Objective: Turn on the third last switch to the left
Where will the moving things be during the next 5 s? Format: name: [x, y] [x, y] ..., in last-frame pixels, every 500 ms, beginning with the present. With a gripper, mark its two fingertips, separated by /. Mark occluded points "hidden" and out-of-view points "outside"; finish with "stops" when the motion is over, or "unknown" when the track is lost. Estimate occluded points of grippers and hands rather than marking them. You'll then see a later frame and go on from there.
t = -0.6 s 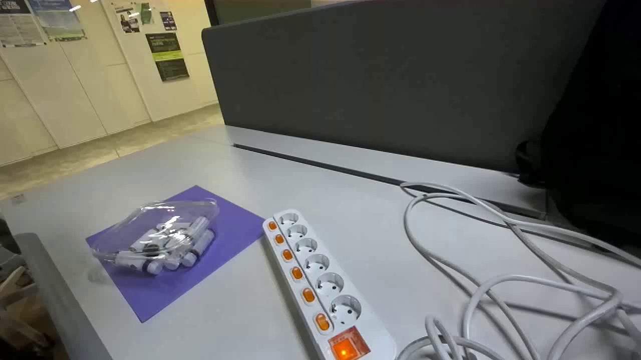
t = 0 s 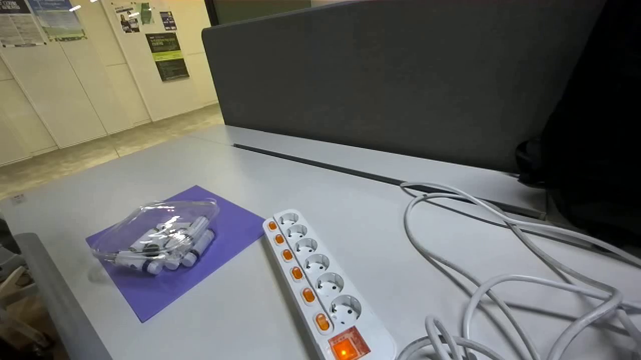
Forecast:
black robot gripper: outside outside [216, 98]/[241, 102] [254, 146]/[280, 161] [263, 187]/[280, 200] [268, 213]/[277, 220] [273, 230]/[277, 234] [279, 244]/[282, 248] [284, 254]/[287, 257] [286, 252]/[289, 255] [287, 250]/[290, 253]

